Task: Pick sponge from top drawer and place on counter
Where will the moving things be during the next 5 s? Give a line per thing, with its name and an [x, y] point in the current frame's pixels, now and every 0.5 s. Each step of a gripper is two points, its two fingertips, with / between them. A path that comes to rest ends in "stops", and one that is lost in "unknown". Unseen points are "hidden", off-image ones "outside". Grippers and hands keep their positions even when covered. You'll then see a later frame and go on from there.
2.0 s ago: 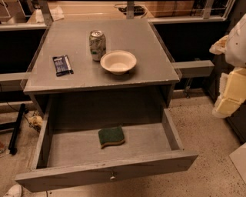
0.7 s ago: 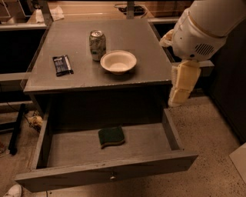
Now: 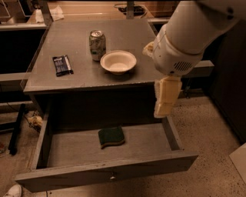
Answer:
robot gripper: [158, 116]/[144, 52] [147, 119]/[132, 61] [141, 125]/[126, 68] [127, 131]/[110, 77] [120, 133]/[103, 80] [124, 143]/[112, 92] [129, 150]/[120, 103] [127, 149]/[119, 102] [123, 149]/[117, 103] [118, 148]/[114, 106] [115, 150]/[111, 109]

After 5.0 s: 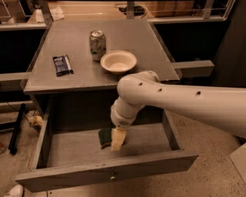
green and yellow sponge: [111, 137] [111, 137] [111, 137] [111, 137] [111, 137] [111, 137] [111, 135] [112, 136] [118, 136] [130, 132] [146, 124]
robot gripper: [115, 150]/[111, 109] [114, 151]/[110, 111] [113, 152]/[110, 113] [113, 153]/[110, 115] [113, 152]/[110, 118] [112, 149]/[110, 122] [111, 143]/[110, 129] [112, 143]/[111, 129] [117, 143]/[117, 129] [128, 140]/[128, 125] [143, 133]/[145, 119]

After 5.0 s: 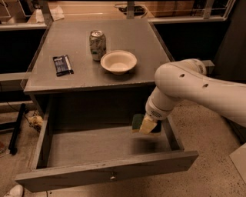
green and yellow sponge: [146, 124] [149, 119] [154, 113] [160, 108] [166, 102] [173, 96] [176, 94] [167, 82] [161, 74] [155, 68] [153, 67]
robot gripper: [143, 133]/[145, 119] [145, 126]/[147, 113] [149, 120]/[151, 107] [154, 115]/[157, 102] [159, 109]/[162, 97] [164, 102]/[168, 90] [166, 99]/[170, 88] [158, 87]/[162, 76] [151, 78]/[157, 68] [147, 71]/[153, 62] [145, 70]/[151, 61]

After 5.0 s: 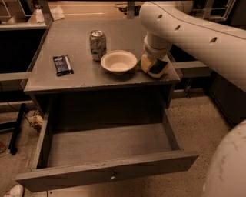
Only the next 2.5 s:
robot gripper: [145, 70]/[151, 61] [145, 70]/[152, 61] [145, 70]/[152, 61] [145, 70]/[152, 61] [145, 71]/[157, 59] [144, 72]/[161, 56]

